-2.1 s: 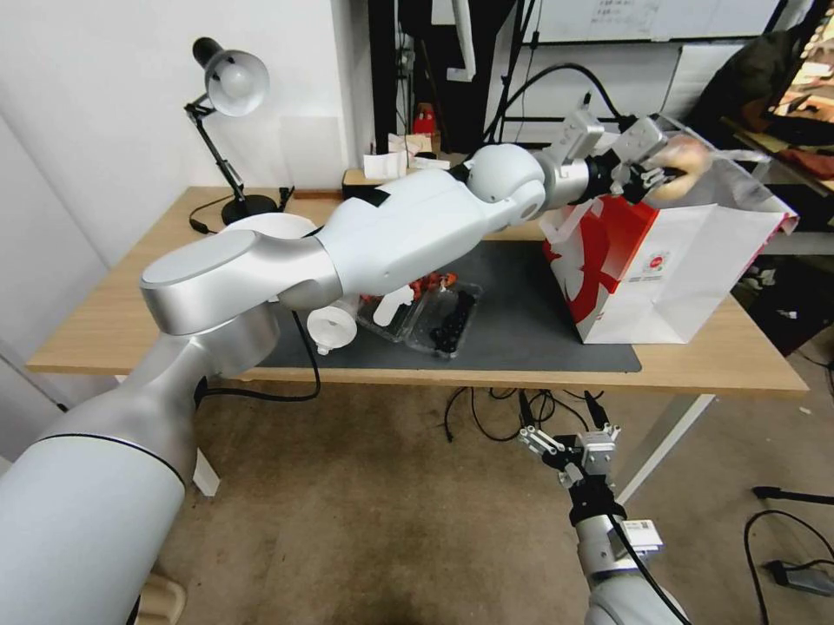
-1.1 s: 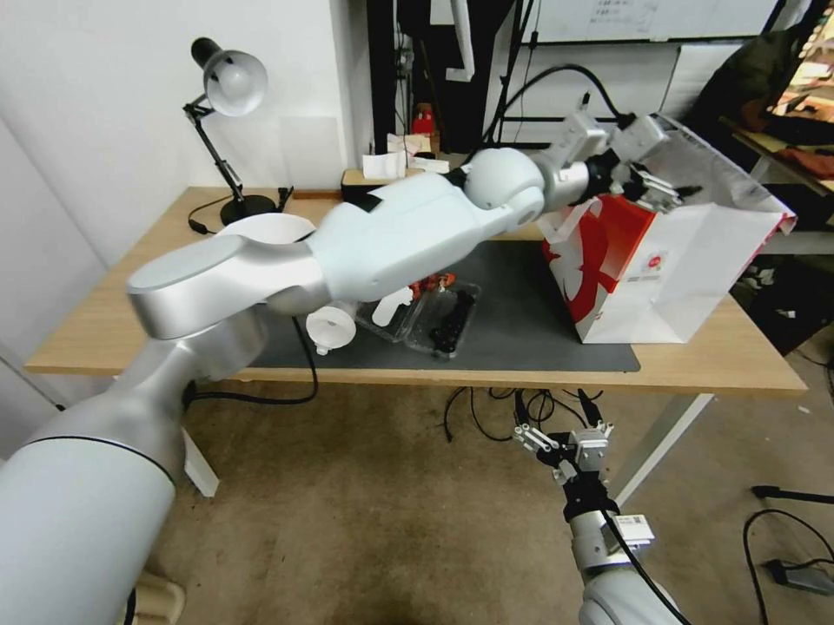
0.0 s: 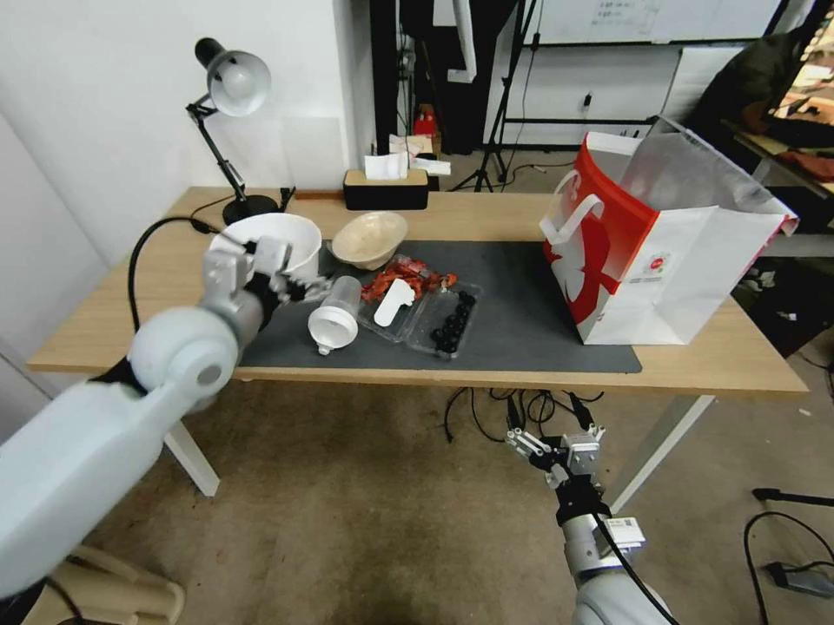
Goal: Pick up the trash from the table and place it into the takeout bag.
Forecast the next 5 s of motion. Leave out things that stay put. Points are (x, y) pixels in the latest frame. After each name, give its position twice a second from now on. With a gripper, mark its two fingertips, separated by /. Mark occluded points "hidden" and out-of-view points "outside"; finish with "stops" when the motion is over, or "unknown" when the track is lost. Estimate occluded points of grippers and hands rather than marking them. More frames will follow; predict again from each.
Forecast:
robot's left gripper: (278, 256)/(334, 268) (206, 307)/(271, 306) (208, 352)/(271, 350) (220, 365)/(281, 364) (234, 333)/(293, 331) (277, 288)/(329, 291) (286, 266)/(336, 267) (308, 286)/(358, 288) (305, 302)/(354, 299) (310, 323)/(357, 315) (312, 327)/(359, 318)

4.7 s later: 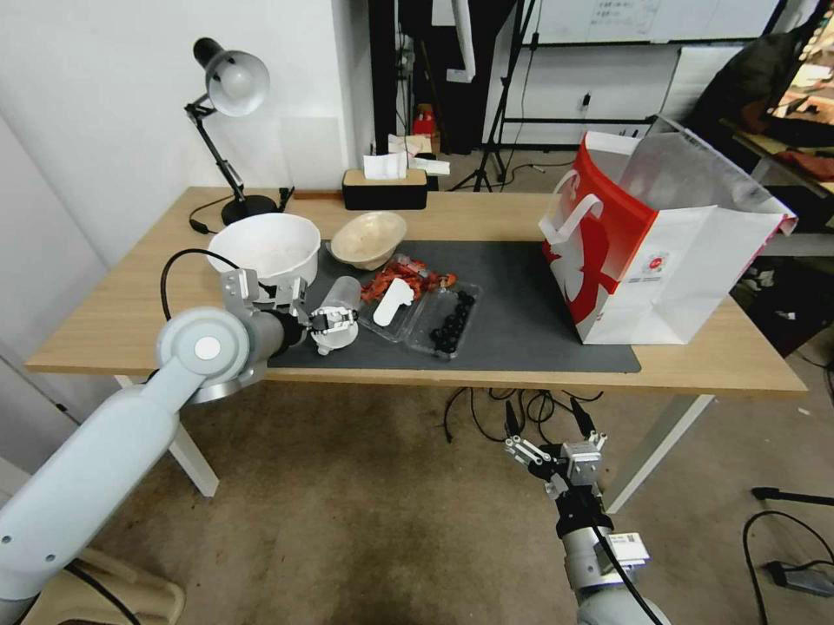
clear plastic cup with white lid: (336, 314) (336, 314) (336, 314) (331, 265) (366, 181) (561, 73) (687, 88) (697, 121) hidden hidden hidden
robot's left gripper: (311, 323)/(358, 314) (313, 327)/(357, 317) (319, 327)/(354, 319) (311, 297)/(348, 291) (328, 179)/(370, 180) (544, 66)/(595, 69) (661, 85)/(712, 105) (660, 119)/(707, 147) (656, 93)/(725, 121) (479, 121)/(536, 138) (314, 214)/(371, 235)

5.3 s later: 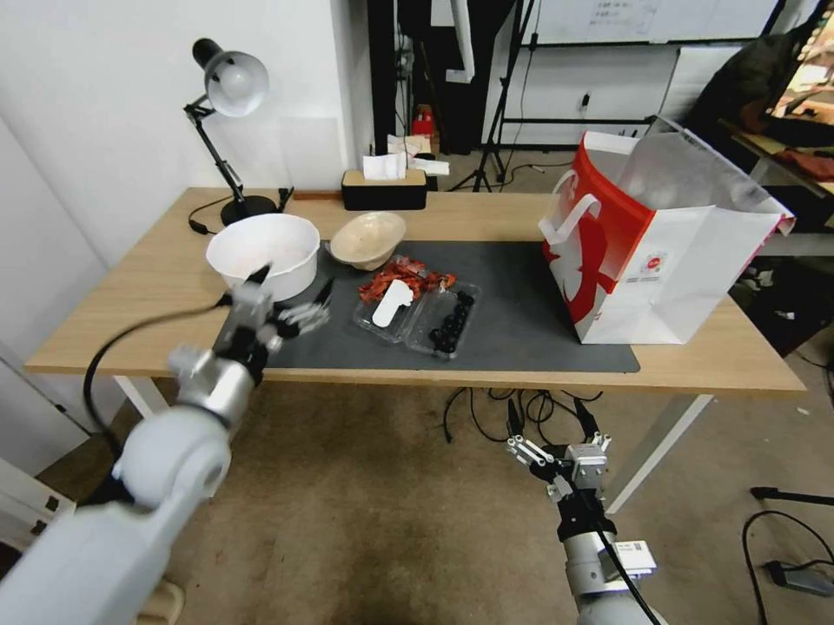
robot's left gripper: (266, 270)/(327, 283) (223, 368)/(286, 371) (229, 375)/(291, 376) (231, 374)/(292, 374) (260, 296)/(315, 289) (287, 232)/(332, 211) (358, 243)/(392, 205) (364, 264)/(398, 229) (359, 270)/(390, 235) (356, 273)/(385, 237) (353, 270)/(378, 236)

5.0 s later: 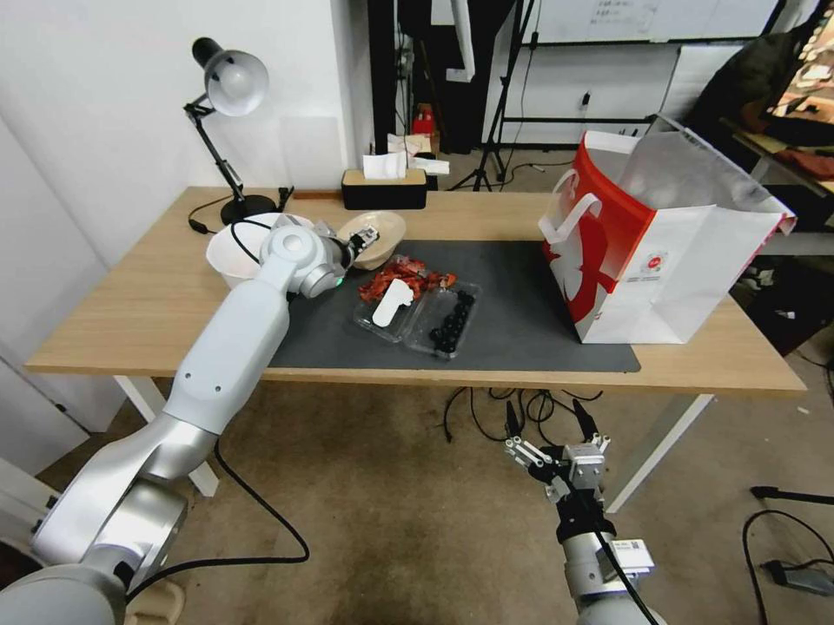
beige paper bowl: (369, 240) (375, 235) (388, 219) (429, 122) (667, 57) (711, 120) hidden hidden hidden hidden hidden
robot's left gripper: (353, 270)/(378, 236) (368, 260)/(379, 245) (371, 248)/(371, 247) (407, 148)/(408, 148) (592, 70)/(592, 70) (656, 104)/(656, 104) (629, 109)/(638, 122) (615, 79)/(654, 119) (484, 98)/(543, 129) (333, 194)/(392, 219) (244, 314)/(309, 324)

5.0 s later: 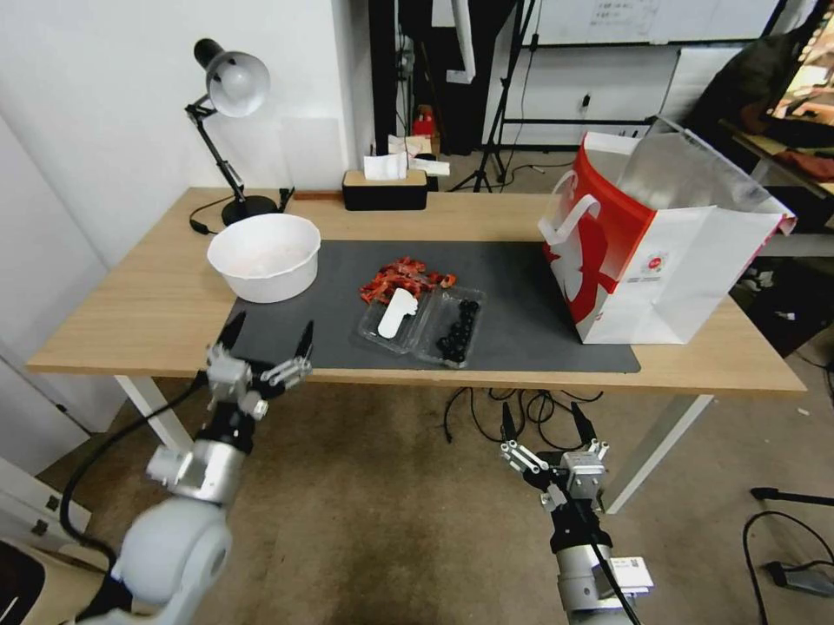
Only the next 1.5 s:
robot's left gripper: (244, 314)/(309, 324) (210, 352)/(281, 351) (216, 379)/(284, 374) (225, 390)/(291, 387)

